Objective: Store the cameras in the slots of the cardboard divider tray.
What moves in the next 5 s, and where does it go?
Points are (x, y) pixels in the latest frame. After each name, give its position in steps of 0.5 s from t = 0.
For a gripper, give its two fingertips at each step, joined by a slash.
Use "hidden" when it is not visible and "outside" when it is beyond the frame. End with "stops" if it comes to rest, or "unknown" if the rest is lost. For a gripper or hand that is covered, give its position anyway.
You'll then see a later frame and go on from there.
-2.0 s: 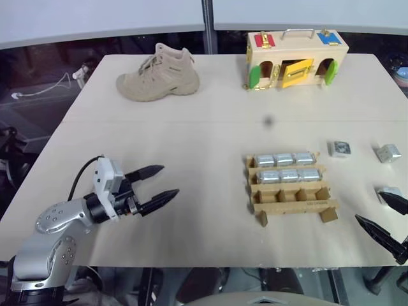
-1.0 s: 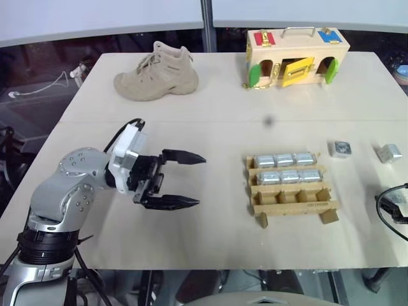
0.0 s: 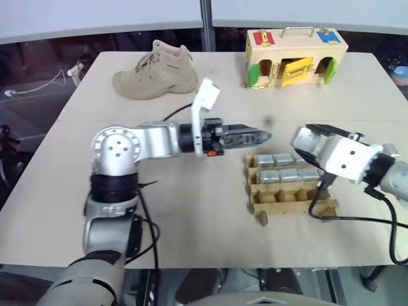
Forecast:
small silver cube camera: (305, 140) (275, 132) (271, 143) (270, 189) (268, 190) (269, 193) (267, 193) (269, 193) (266, 193) stops
small silver cube camera: (388, 153) (390, 152) (390, 153) (385, 151) (384, 150) (384, 150) (380, 148) (380, 149) (352, 144) (321, 158) (308, 171)
small silver cube camera: hidden hidden (342, 148) (339, 147) (337, 146) (337, 146) (334, 144) (336, 146) (333, 145) stops
left gripper: (266, 133)/(272, 136) (273, 129)/(278, 132) (269, 139)/(273, 142) (269, 182)/(272, 192) (268, 181)/(271, 194) (271, 165)/(274, 188) (255, 129)/(260, 153) (222, 144)/(223, 171) (219, 141)/(223, 166) (216, 142)/(222, 167) (212, 148)/(218, 173)
right gripper: (306, 126)/(294, 149) (282, 116)/(271, 143) (337, 126)/(311, 159) (359, 161)/(339, 194) (358, 173)/(342, 212) (366, 164)/(346, 198) (390, 139)/(358, 153) (388, 143)/(361, 146) (359, 138)/(342, 147) (324, 152)/(321, 168) (310, 165)/(309, 180)

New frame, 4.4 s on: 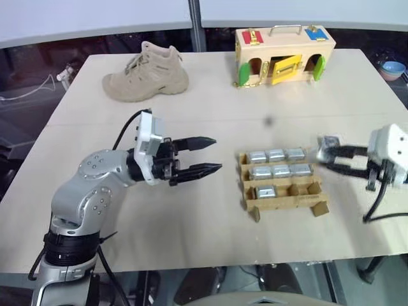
small silver cube camera: (324, 155) (310, 168) (297, 181) (288, 190) (288, 192) (286, 192) stops
small silver cube camera: (331, 144) (331, 144) (331, 144) (331, 144) (332, 144) (331, 143) (331, 142) (310, 130) (271, 137) (264, 137) (257, 139)
left gripper: (217, 141)/(222, 166) (213, 147)/(219, 172) (209, 153)/(215, 178) (208, 158)/(213, 184) (208, 160)/(215, 185) (199, 157)/(206, 190) (192, 152)/(200, 188) (204, 133)/(216, 152) (231, 126)/(243, 129) (240, 126)/(249, 129) (249, 126)/(258, 129)
right gripper: (327, 150)/(324, 165) (313, 162)/(311, 177) (299, 175)/(299, 190) (287, 179)/(291, 197) (316, 144)/(307, 161) (339, 131)/(321, 143) (340, 138)/(322, 145) (315, 122)/(303, 137) (273, 124)/(267, 148) (266, 123)/(261, 148) (258, 124)/(254, 150)

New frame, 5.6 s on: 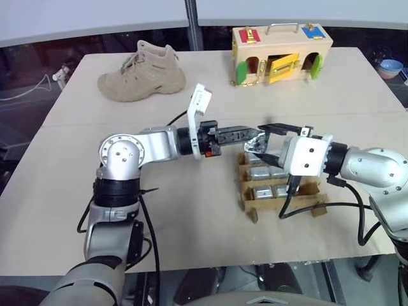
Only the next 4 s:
small silver cube camera: (256, 142) (307, 166) (305, 185) (305, 185) stops
left gripper: (255, 130)/(263, 133) (310, 159)/(319, 165) (308, 176)/(317, 186) (310, 177)/(317, 189) (309, 177)/(314, 189) (309, 177)/(314, 190) (307, 159)/(317, 187) (278, 116)/(295, 140) (211, 110)/(228, 128)
right gripper: (258, 126)/(253, 153) (340, 159)/(321, 191) (361, 168)/(335, 201) (366, 177)/(346, 212) (379, 164)/(368, 204) (391, 151)/(383, 193) (390, 145)/(383, 187) (386, 154)/(380, 194) (388, 160)/(381, 199)

